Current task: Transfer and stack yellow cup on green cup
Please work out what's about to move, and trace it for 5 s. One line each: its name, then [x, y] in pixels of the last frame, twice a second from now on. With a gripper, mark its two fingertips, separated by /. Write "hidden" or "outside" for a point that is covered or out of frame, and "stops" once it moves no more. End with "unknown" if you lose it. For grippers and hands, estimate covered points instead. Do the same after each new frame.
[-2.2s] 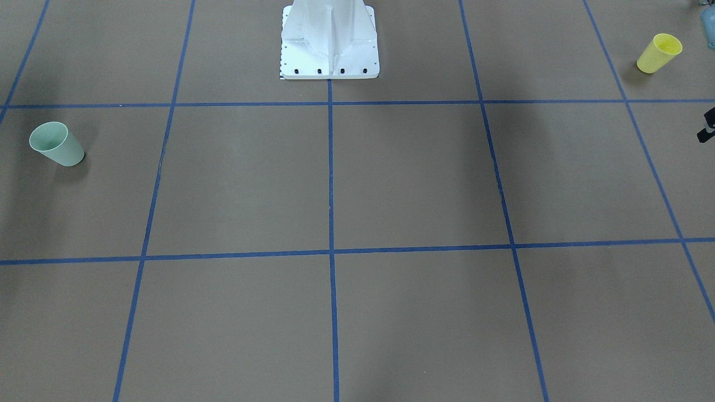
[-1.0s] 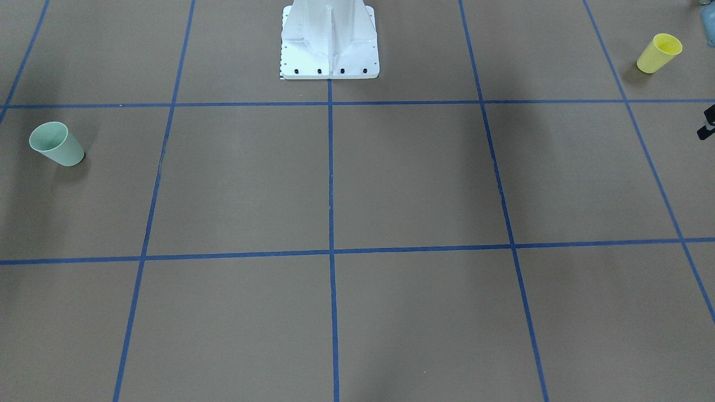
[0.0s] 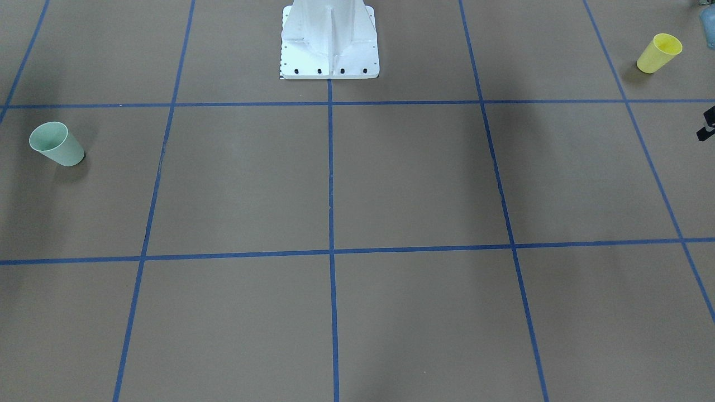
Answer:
robot's left gripper: outside/[700, 138] outside/[700, 138] outside/[699, 135] outside/[698, 135] outside/[700, 149] [714, 151]/[692, 172] [692, 154]/[679, 185] [680, 118]/[678, 151] [661, 82]/[673, 113] [653, 64]/[675, 89] [636, 53]/[659, 75]
robot's right gripper: outside outside outside outside outside outside outside outside outside [5, 172]/outside [15, 166]/outside

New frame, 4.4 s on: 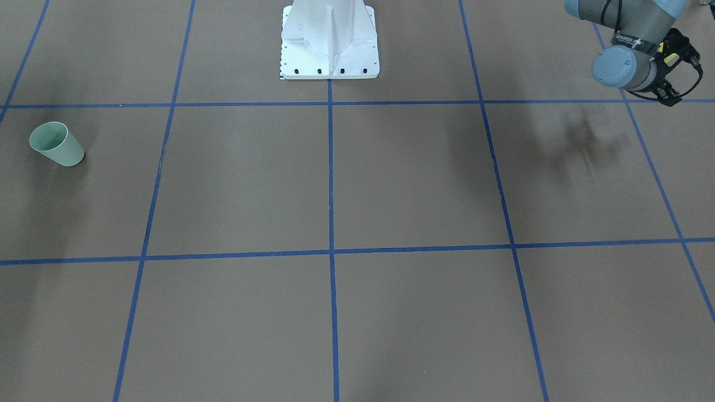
robot's left gripper: [654, 68]/[675, 94] [641, 55]/[665, 78] [630, 50]/[652, 72] [638, 47]/[659, 69] [640, 46]/[662, 68] [646, 45]/[667, 67] [647, 44]/[668, 66] [650, 46]/[666, 63] [667, 40]/[682, 56] [705, 38]/outside outside
robot's right gripper: [2, 172]/outside [13, 168]/outside [17, 165]/outside [18, 164]/outside [17, 163]/outside [18, 160]/outside [18, 159]/outside [18, 159]/outside [18, 158]/outside [19, 158]/outside [19, 151]/outside

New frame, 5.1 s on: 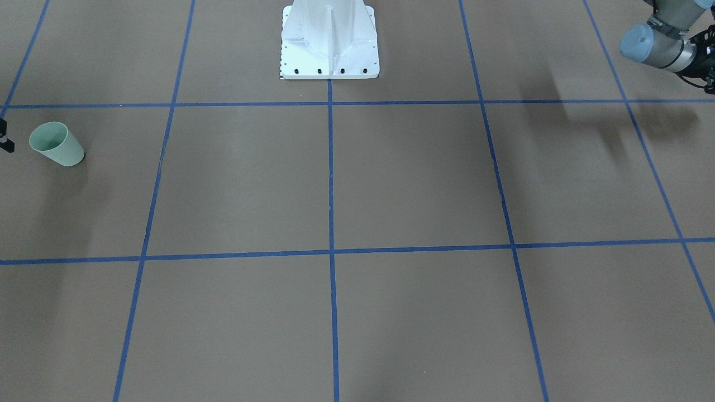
yellow cup: hidden hidden [664, 167] [557, 202] [451, 238] [393, 241] [366, 224] [340, 208] [326, 199] [315, 191] [305, 184]
robot's left gripper: outside outside/[711, 145] [671, 195]/[654, 213] [570, 251]/[542, 263] [446, 263]/[416, 265] [392, 252]/[360, 246] [360, 232]/[330, 218] [341, 220]/[313, 204] [326, 213]/[301, 195] [316, 204]/[293, 184] [314, 202]/[291, 182]
robot's right gripper: [18, 150]/outside [14, 150]/outside [13, 155]/outside [14, 161]/outside [20, 171]/outside [51, 178]/[3, 196] [141, 178]/[96, 196] [213, 190]/[167, 208] [260, 207]/[214, 224] [288, 205]/[242, 223] [298, 194]/[256, 213]

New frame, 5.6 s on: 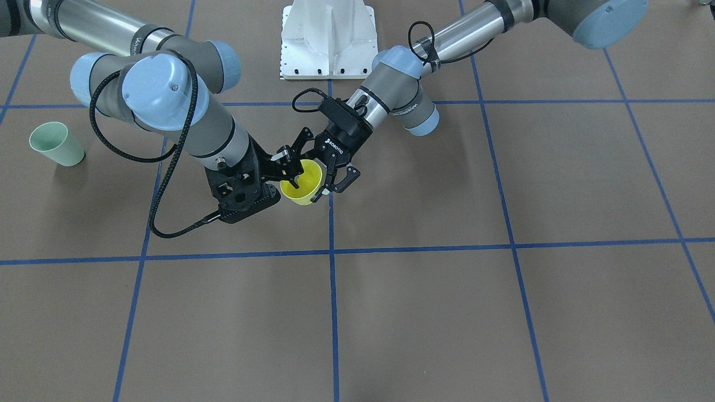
yellow cup: [302, 182] [299, 181] [297, 180] [295, 178] [294, 176] [268, 181] [239, 188] [204, 192] [136, 174] [68, 157] [28, 142]
robot's left gripper: [311, 200]/[289, 180] [308, 199]/[285, 178] [305, 197]/[283, 177] [303, 195]/[281, 175] [301, 194]/[279, 173] [305, 192]/[275, 164] [307, 191]/[277, 162] [313, 193]/[283, 165] [339, 220]/[305, 194] [422, 291]/[379, 275] [535, 337]/[485, 329]
robot's right gripper: [295, 186]/[258, 204] [290, 186]/[257, 201] [284, 186]/[262, 196] [282, 183]/[272, 188] [279, 179]/[275, 181] [278, 175]/[277, 175] [261, 182]/[259, 183] [175, 202]/[173, 203] [61, 179]/[60, 179] [16, 151]/[14, 151] [10, 137]/[9, 137]

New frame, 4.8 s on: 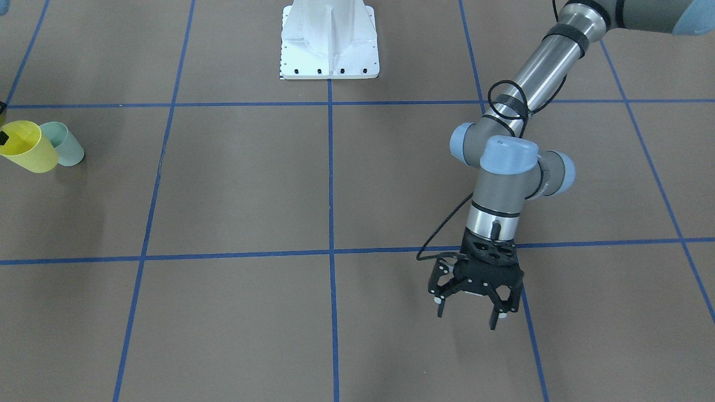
yellow cup: [28, 146] [29, 135] [32, 130] [35, 126] [38, 129] [42, 132] [48, 137] [54, 142] stops
robot's left gripper: [487, 325]/[440, 313] [584, 339]/[533, 336] [599, 329]/[549, 329] [596, 325]/[547, 324] [595, 324]/[546, 324] [594, 324]/[546, 323] [595, 324]/[547, 324] [632, 309]/[584, 306] [703, 249]/[659, 243] outside/[678, 195] outside/[694, 157]
robot's right gripper: [10, 142]/[9, 142] [11, 130]/[9, 130] [16, 123]/[14, 123] [19, 124]/[17, 124] [19, 124]/[17, 124] [21, 122]/[19, 122] [32, 130]/[14, 130] [34, 134]/outside outside outside outside

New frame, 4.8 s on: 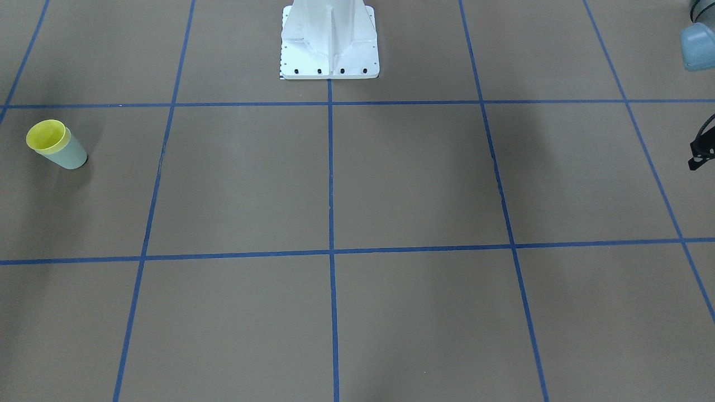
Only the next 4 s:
robot's left gripper: outside/[691, 170] outside/[693, 146] outside/[678, 135] outside/[682, 141] outside/[689, 149] outside/[699, 155] outside stops

